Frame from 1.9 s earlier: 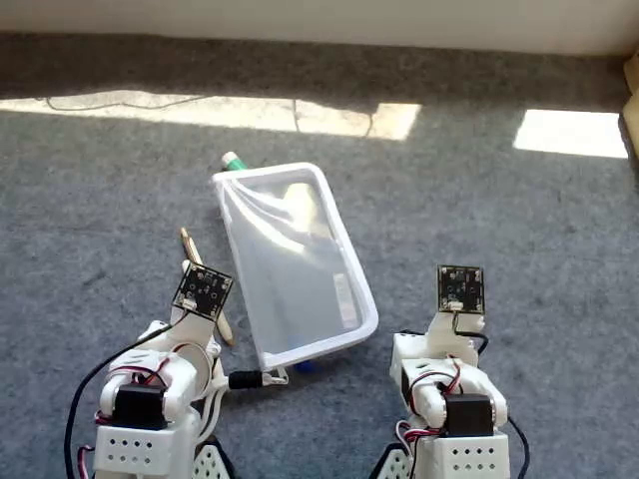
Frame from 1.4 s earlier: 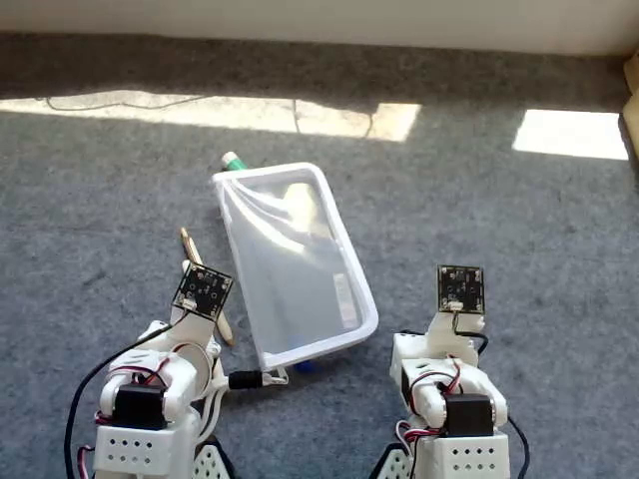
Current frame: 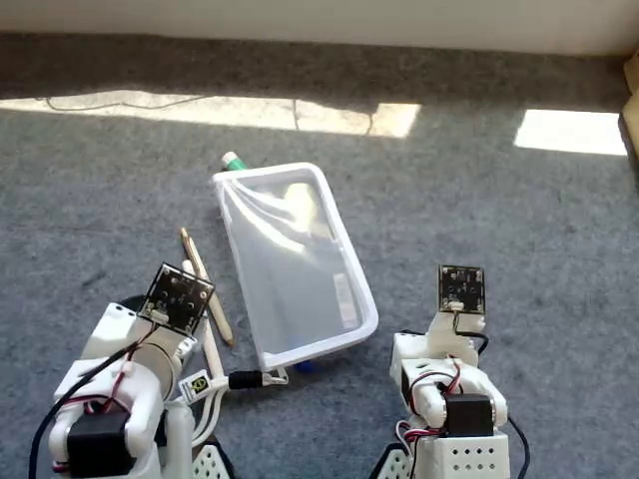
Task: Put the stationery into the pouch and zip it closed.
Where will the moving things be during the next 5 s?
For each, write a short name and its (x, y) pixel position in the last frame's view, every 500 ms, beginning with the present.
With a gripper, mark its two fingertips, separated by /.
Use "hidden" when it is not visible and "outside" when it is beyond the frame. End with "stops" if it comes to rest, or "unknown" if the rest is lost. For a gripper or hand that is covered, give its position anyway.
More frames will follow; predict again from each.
translucent white zipper pouch: (295, 262) (296, 261) (298, 259) (303, 251) (315, 235) (318, 232) stops
left gripper: (148, 297)/(162, 301) (181, 303)/(196, 311) (215, 309)/(231, 321) (224, 306)/(248, 320) (199, 291)/(238, 304) (189, 298)/(233, 312) (202, 317)/(241, 339) (223, 322)/(261, 344) (208, 317)/(246, 338) (204, 315)/(237, 337) (226, 312)/(256, 334)

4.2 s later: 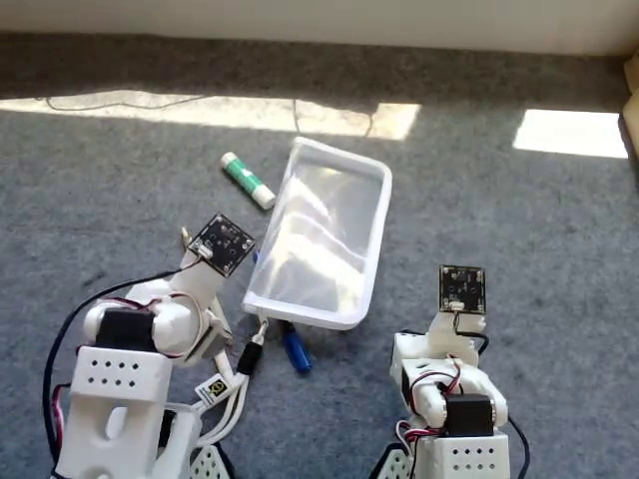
left gripper: (192, 315)/(229, 337) (212, 315)/(243, 336) (236, 310)/(265, 333) (261, 305)/(288, 330) (267, 290)/(307, 313) (212, 282)/(263, 296) (174, 284)/(224, 293) (170, 292)/(223, 300) (176, 304)/(231, 312) (184, 308)/(237, 319) (180, 304)/(233, 314)

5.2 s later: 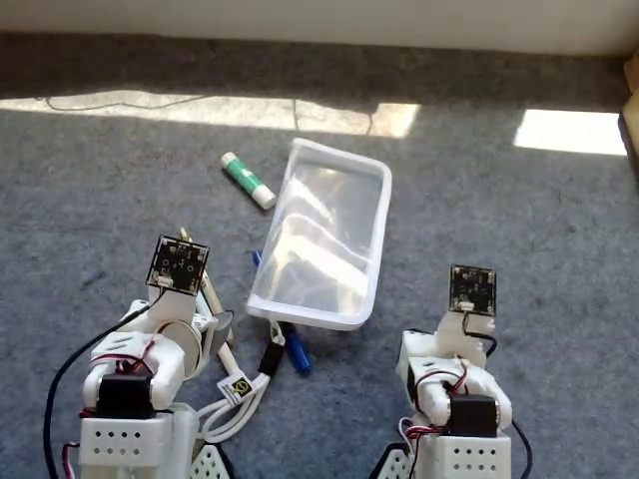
left gripper: (180, 303)/(233, 313) (180, 303)/(233, 313) (172, 302)/(226, 310) (165, 301)/(218, 306) (158, 300)/(211, 302) (151, 300)/(204, 297) (143, 300)/(197, 293) (141, 300)/(195, 291) stops
right gripper: (428, 333)/(441, 335) (429, 288)/(440, 290) (419, 290)/(430, 291) (371, 302)/(382, 301) (326, 312)/(340, 310) (299, 316)/(324, 314) (272, 320)/(308, 319) (264, 332)/(298, 329) (260, 346)/(291, 342) (260, 354)/(286, 349) (276, 339)/(292, 335)

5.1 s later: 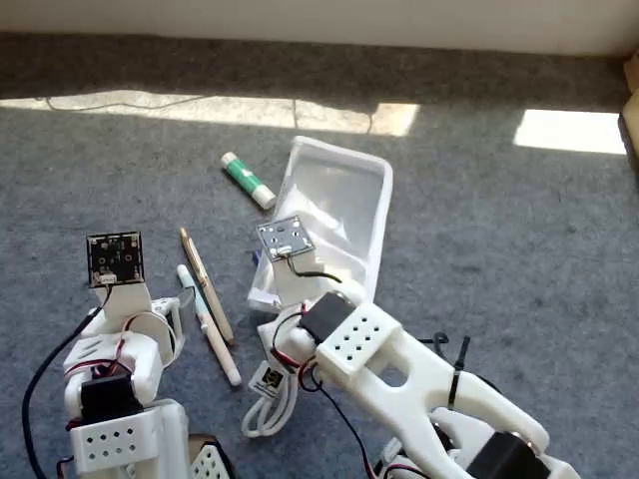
translucent white zipper pouch: (323, 231) (332, 228) (337, 227) (338, 226) (338, 224) (333, 218) (320, 216) (329, 212) (350, 211) (349, 211) (341, 212)
left gripper: (136, 299)/(194, 288) (163, 293)/(235, 293) (191, 287)/(267, 297) (207, 282)/(277, 296) (214, 279)/(277, 293) (224, 274)/(265, 281) (229, 270)/(243, 273) (220, 266)/(232, 270) (215, 259)/(244, 270) (233, 252)/(286, 272) (243, 249)/(291, 269)
right gripper: (280, 336)/(294, 332) (287, 326)/(301, 321) (288, 320)/(302, 314) (288, 320)/(302, 314) (289, 323)/(303, 317) (286, 327)/(300, 321) (304, 313)/(318, 307) (349, 290)/(363, 284) (377, 272)/(391, 266) (369, 276)/(384, 270) (354, 288)/(370, 280)

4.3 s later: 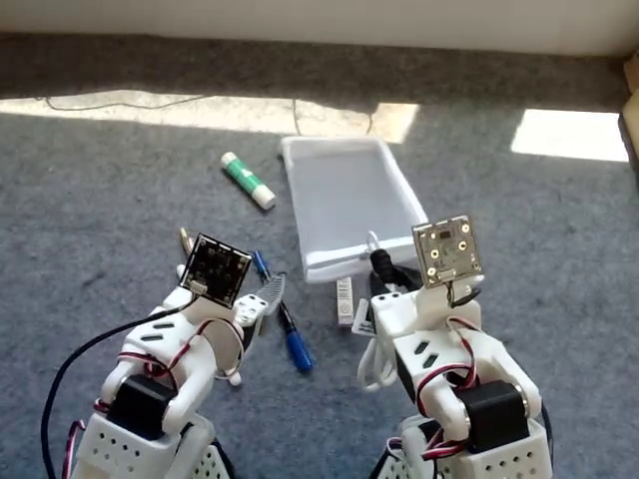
translucent white zipper pouch: (351, 211) (344, 211) (337, 212) (332, 213) (319, 212) (324, 216) (327, 218) (329, 221) (326, 229) (311, 229) (286, 214)
left gripper: (229, 253)/(284, 273) (239, 250)/(289, 270) (249, 247)/(294, 267) (256, 244)/(297, 264) (249, 242)/(257, 254) (254, 247)/(261, 258) (259, 251)/(268, 263) (263, 254)/(275, 267) (260, 254)/(273, 268) (237, 238)/(244, 253) (204, 218)/(211, 233)
right gripper: (375, 271)/(389, 265) (360, 283)/(375, 276) (345, 295)/(361, 286) (334, 302)/(351, 292) (340, 299)/(356, 289) (383, 279)/(399, 272) (382, 290)/(398, 282) (380, 302)/(396, 294) (379, 316)/(395, 306) (387, 311)/(407, 302) (412, 295)/(457, 288)

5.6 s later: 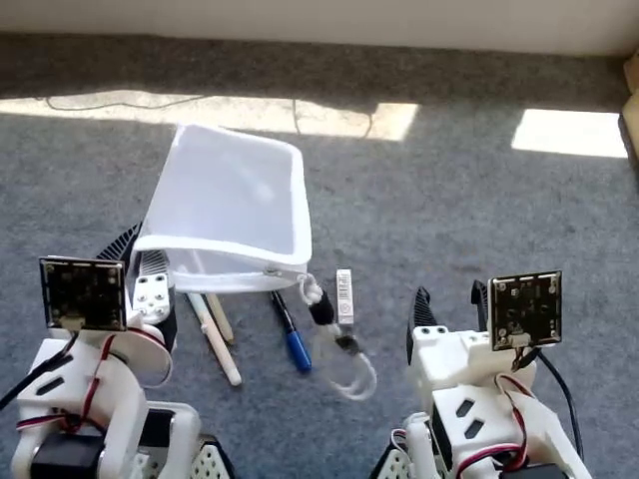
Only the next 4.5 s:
translucent white zipper pouch: (230, 212) (188, 217) (135, 215) (129, 231) (112, 236) (106, 236) stops
left gripper: (143, 222)/(152, 236) (111, 225)/(122, 231) (56, 218)/(67, 224) (55, 233)/(67, 239) (41, 245)/(53, 249) (36, 247)/(48, 251) stops
right gripper: (422, 288)/(477, 282) (413, 274)/(466, 269) (405, 260)/(456, 258) (325, 249)/(371, 233) (265, 218)/(303, 199) (242, 205)/(279, 186) (238, 203)/(273, 184) (247, 203)/(272, 188) (258, 209)/(275, 199) (273, 224)/(291, 214)

